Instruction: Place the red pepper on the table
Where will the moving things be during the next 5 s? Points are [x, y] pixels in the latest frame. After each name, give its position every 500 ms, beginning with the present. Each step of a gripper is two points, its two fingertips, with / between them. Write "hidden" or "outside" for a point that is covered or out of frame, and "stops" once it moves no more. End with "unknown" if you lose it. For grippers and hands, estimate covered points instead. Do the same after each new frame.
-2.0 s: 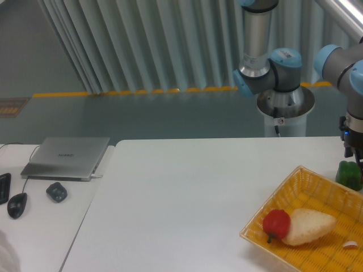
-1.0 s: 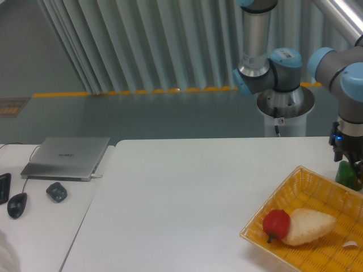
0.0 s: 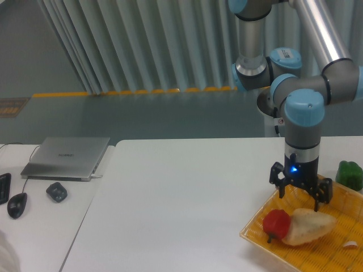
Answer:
red pepper: [276, 224] [276, 224] [276, 224] [276, 224] [276, 224] [276, 224] [276, 224] [276, 225] [278, 227] [279, 230] [291, 222]
triangular bread slice: [307, 226] [307, 226] [307, 226] [307, 226] [307, 226] [307, 226] [307, 226] [307, 226] [309, 228] [313, 227] [314, 227]
gripper: [316, 208]/[284, 197] [299, 214]/[268, 203] [295, 217]/[264, 206] [292, 222]/[261, 210] [293, 220]/[262, 209] [294, 219]/[263, 208] [297, 221]/[265, 210] [298, 225]/[266, 214] [298, 230]/[267, 218] [286, 230]/[278, 226] [289, 223]/[287, 223]

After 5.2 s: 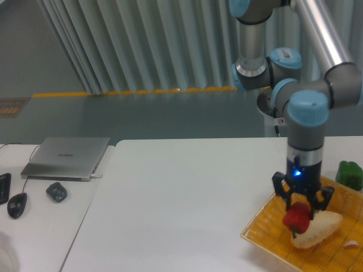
red pepper: [297, 218] [336, 188] hidden hidden hidden hidden hidden hidden hidden [361, 148] [361, 148]
gripper: [298, 217]/[296, 216] [335, 190]/[332, 189] outside outside outside outside outside outside outside outside outside

